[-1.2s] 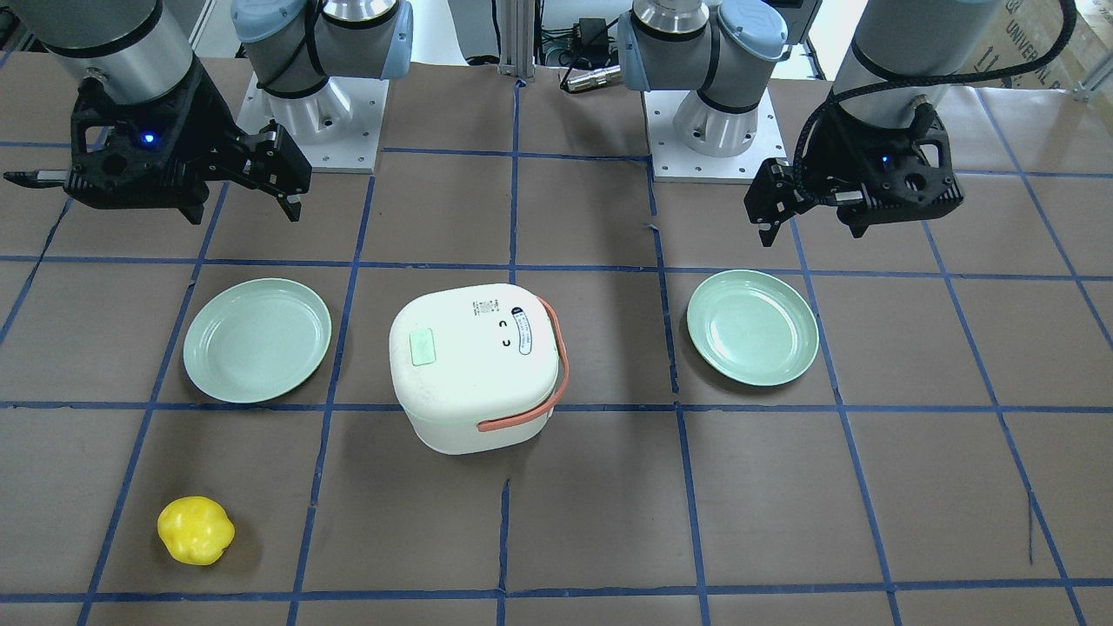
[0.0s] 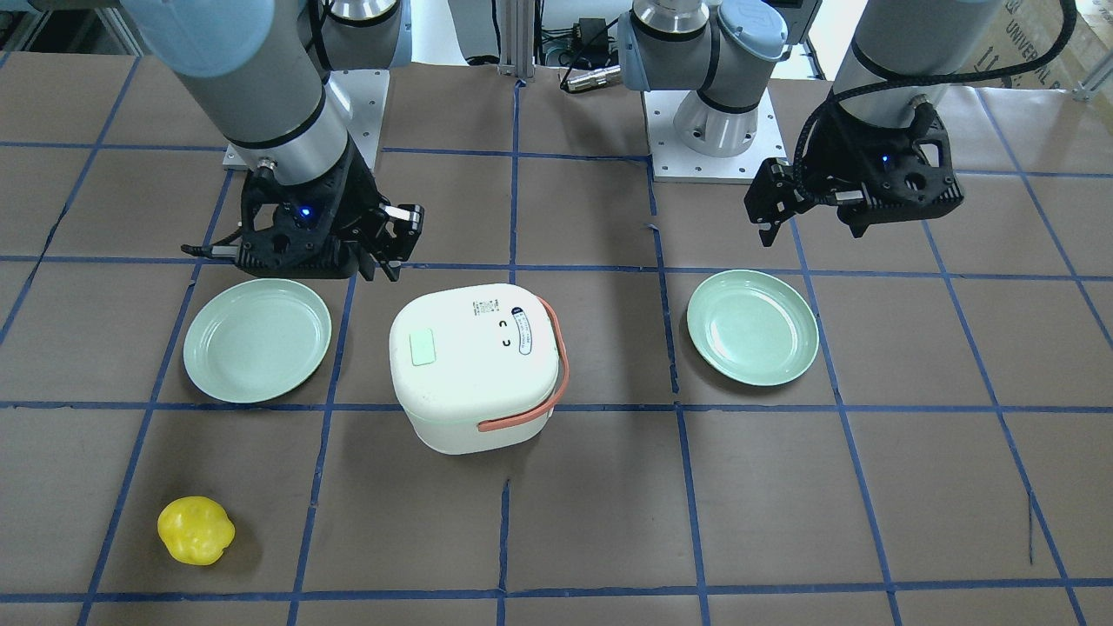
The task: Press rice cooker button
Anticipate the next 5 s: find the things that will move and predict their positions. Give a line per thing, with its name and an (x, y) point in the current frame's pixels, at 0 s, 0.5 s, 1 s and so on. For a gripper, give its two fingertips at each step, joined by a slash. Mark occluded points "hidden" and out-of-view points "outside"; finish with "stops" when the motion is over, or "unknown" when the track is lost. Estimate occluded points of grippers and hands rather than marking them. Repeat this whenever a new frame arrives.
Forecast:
robot's right gripper: (398, 273)/(366, 273) (404, 299)/(403, 299) (413, 334)/(413, 334) (416, 353)/(416, 353) (417, 356)/(417, 356) (418, 355)/(418, 355) (418, 352)/(418, 352) (425, 350)/(425, 350) (429, 350)/(428, 350) (420, 319)/(414, 319) (342, 283)/(303, 283)

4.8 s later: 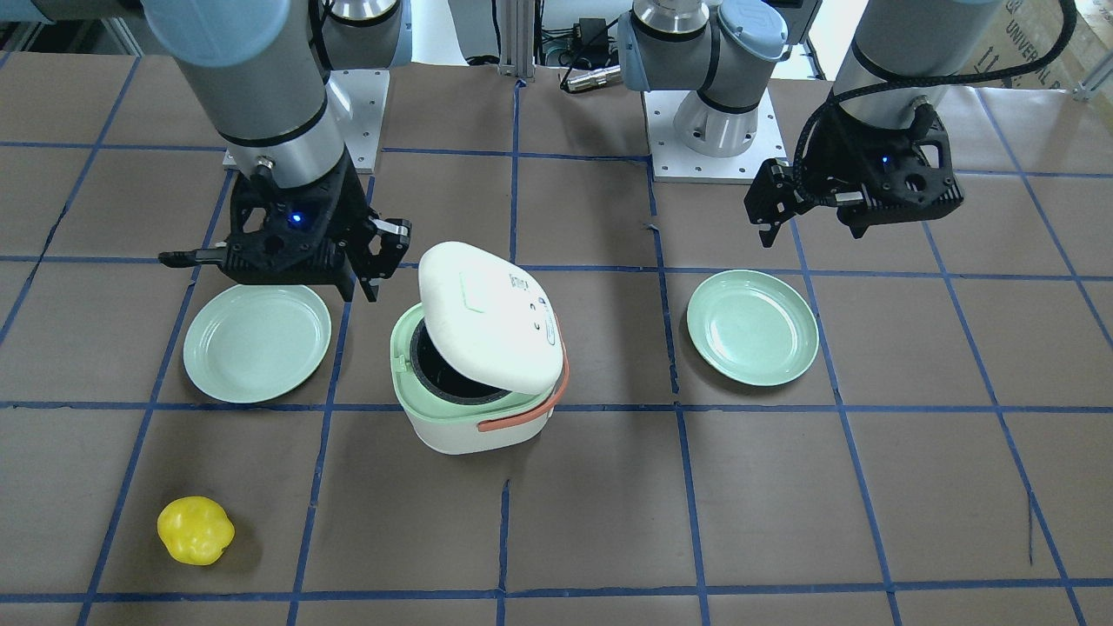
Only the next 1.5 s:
robot's right gripper: (374, 295)/(352, 295) (297, 246)/(216, 249) (256, 223)/(161, 225) (255, 214)/(156, 217)

